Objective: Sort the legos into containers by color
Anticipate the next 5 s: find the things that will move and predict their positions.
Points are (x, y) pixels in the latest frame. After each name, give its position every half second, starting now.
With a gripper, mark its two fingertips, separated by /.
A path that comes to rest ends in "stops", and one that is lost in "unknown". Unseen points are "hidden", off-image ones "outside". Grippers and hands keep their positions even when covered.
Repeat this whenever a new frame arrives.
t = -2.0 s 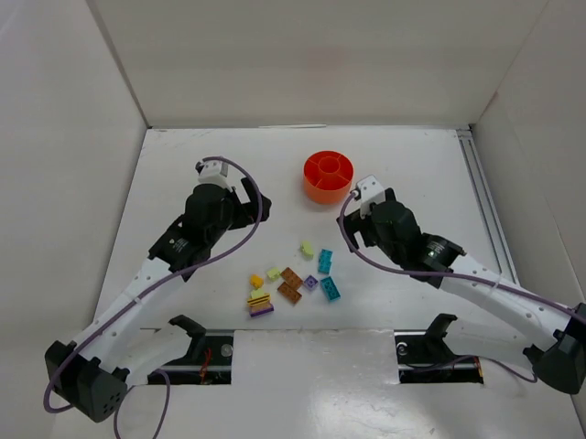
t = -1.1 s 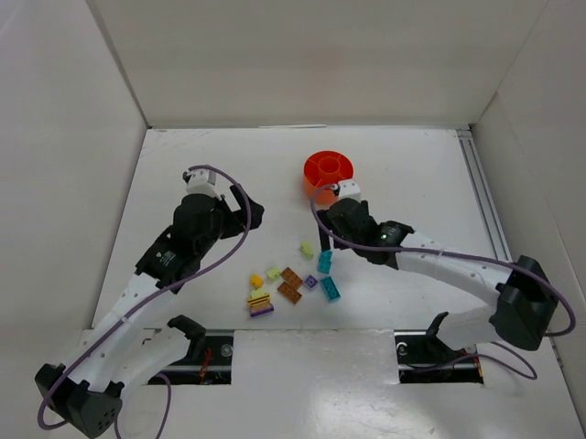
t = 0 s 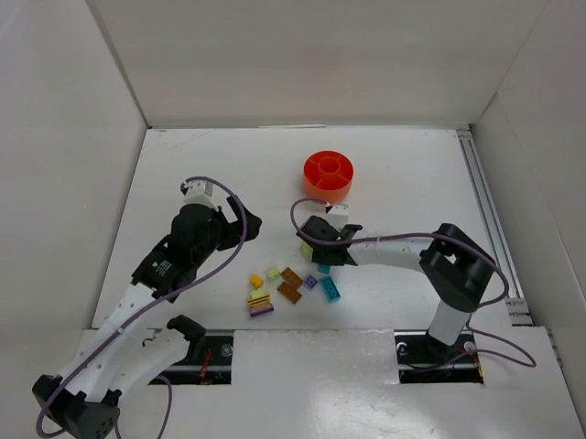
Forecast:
small teal square brick: hidden (323, 187) (301, 151) hidden hidden hidden hidden hidden (315, 182) stops
robot's left gripper: (230, 228)/(259, 219) (235, 227)/(264, 218) (238, 218)/(267, 210) (235, 216)/(264, 207) (236, 214)/(265, 205) (237, 214)/(265, 205) (238, 214)/(266, 206) (249, 217)/(277, 212) (245, 235)/(273, 228) (239, 243)/(267, 234) (238, 244)/(266, 235)
robot's right gripper: (320, 255)/(331, 256) (320, 191)/(329, 186) (298, 157)/(304, 148) (311, 165)/(316, 157) (310, 170)/(314, 161) (308, 177)/(314, 164) (308, 177)/(316, 160) (322, 200)/(341, 180) (319, 303)/(336, 284) (320, 297)/(336, 287) (322, 283)/(331, 277)

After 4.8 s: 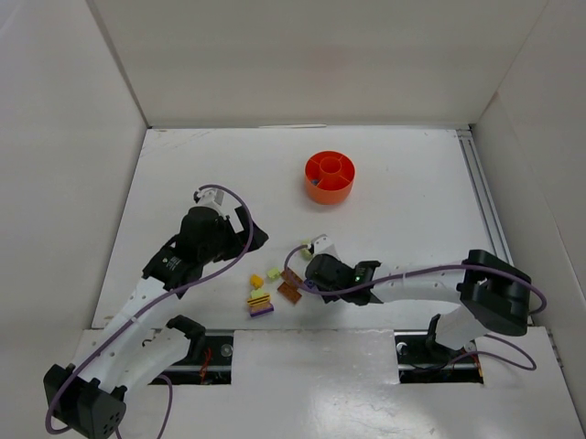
long teal brick: hidden (318, 180) (310, 169) (307, 163) (308, 165) (309, 166) (311, 167) stops
robot's left gripper: (238, 244)/(266, 235) (245, 239)/(272, 231) (247, 216)/(275, 208) (243, 213)/(271, 205) (245, 213)/(273, 205) (246, 213)/(274, 205) (247, 211)/(274, 203) (282, 210)/(311, 212) (325, 252)/(346, 262) (318, 258)/(338, 264) (321, 262)/(330, 265)
robot's right gripper: (323, 289)/(333, 284) (323, 230)/(332, 224) (306, 164)/(312, 155) (306, 169)/(310, 161) (304, 173)/(308, 162) (308, 168)/(310, 163) (309, 162)/(314, 150) (340, 160)/(357, 146) (414, 183)/(441, 181) (419, 200)/(447, 199) (421, 203)/(449, 203)

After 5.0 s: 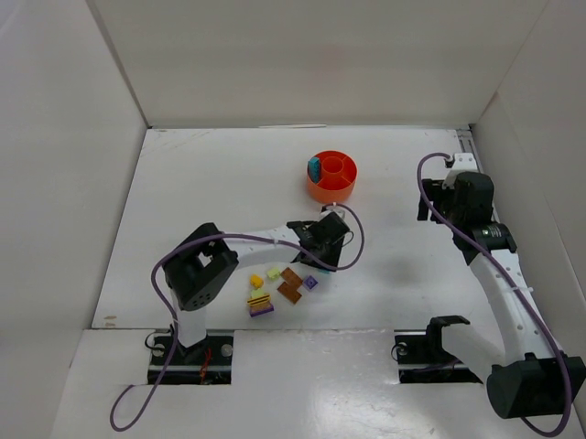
small teal square brick: (324, 266) hidden hidden hidden hidden hidden hidden (316, 176) stops
robot's left gripper: (320, 263)/(332, 266) (320, 240)/(328, 242) (304, 156)/(312, 156) (314, 165)/(321, 166) (312, 165)/(319, 165) (311, 167)/(319, 167) (305, 157)/(327, 158) (264, 186)/(294, 182) (240, 243)/(269, 233) (238, 249)/(265, 238) (237, 251)/(264, 240)
robot's right gripper: (421, 203)/(449, 202) (421, 203)/(450, 202) (423, 200)/(451, 199) (428, 199)/(456, 198) (429, 199)/(457, 198) (430, 199)/(459, 198) (427, 199)/(455, 196) (344, 240)/(364, 221) (310, 297)/(324, 276) (308, 294)/(321, 277) (305, 282)/(312, 274)

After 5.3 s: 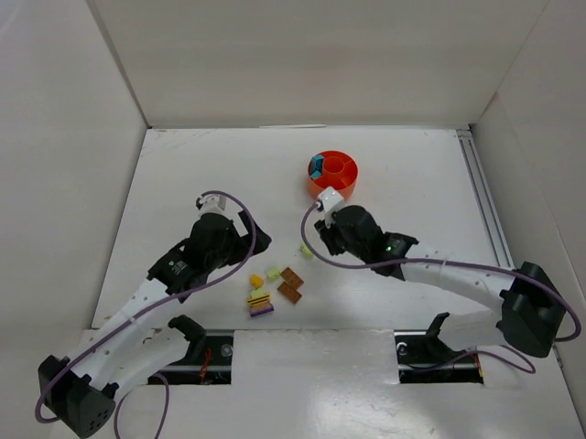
robot's left gripper: (241, 249)/(269, 238) (242, 229)/(271, 218) (242, 225)/(271, 215) (244, 225)/(273, 216) (245, 225)/(274, 217) (244, 234)/(273, 226) (238, 248)/(267, 238) (236, 251)/(263, 239) (238, 251)/(265, 240) (246, 252)/(275, 244) (251, 248)/(279, 243)
robot's right gripper: (321, 236)/(329, 229) (336, 178)/(346, 173) (332, 180)/(341, 176) (333, 181)/(342, 178) (325, 184)/(344, 180) (317, 186)/(338, 176) (295, 241)/(310, 226) (300, 252)/(311, 243) (319, 227)/(325, 224) (354, 164)/(360, 162) (346, 164)/(352, 162)

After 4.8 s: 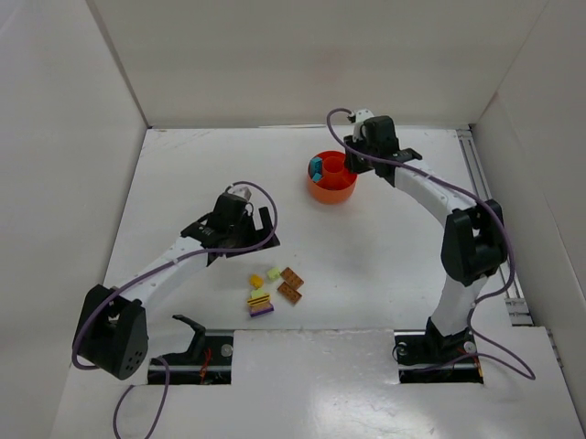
robot's left gripper: (250, 248)/(278, 242) (255, 251)/(284, 248) (268, 260)/(292, 262) (265, 264)/(286, 265) (269, 272)/(278, 272) (278, 251)/(287, 251) (350, 153)/(360, 155) (355, 156)/(364, 158) (349, 156)/(358, 157) (348, 158)/(358, 159) (344, 158)/(363, 161)
robot's right gripper: (346, 164)/(352, 162) (342, 164)/(354, 161) (348, 169)/(361, 165) (358, 185)/(372, 180) (363, 191)/(377, 186) (371, 192)/(385, 187) (419, 200)/(444, 203) (428, 199)/(456, 203) (429, 203)/(458, 207) stops

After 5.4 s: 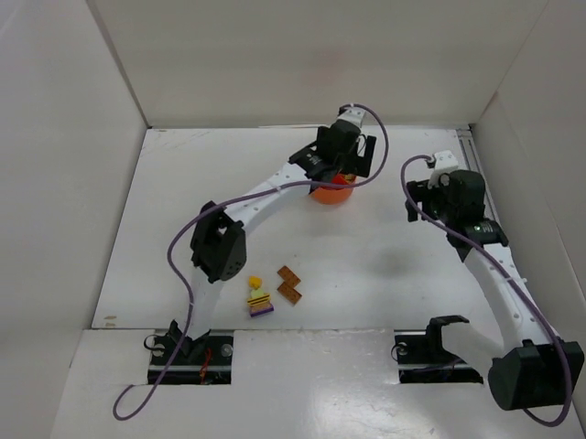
robot's left gripper: (334, 156)/(365, 162) (214, 214)/(243, 196) (192, 249)/(217, 223) (191, 251)/(216, 226) (193, 252)/(217, 227) (216, 234)/(243, 217) (234, 209)/(264, 197) (235, 198)/(266, 188) (231, 197)/(262, 186) (220, 192)/(249, 179) (222, 194)/(251, 181)
robot's right gripper: (405, 203)/(432, 197) (300, 252)/(312, 231) (250, 286)/(257, 263) (250, 280)/(256, 268) (253, 277)/(256, 270) (298, 199)/(303, 193) (339, 160)/(345, 156) (339, 162)/(345, 158) (344, 160)/(350, 156) (342, 150)/(348, 147) (340, 152)/(346, 148)

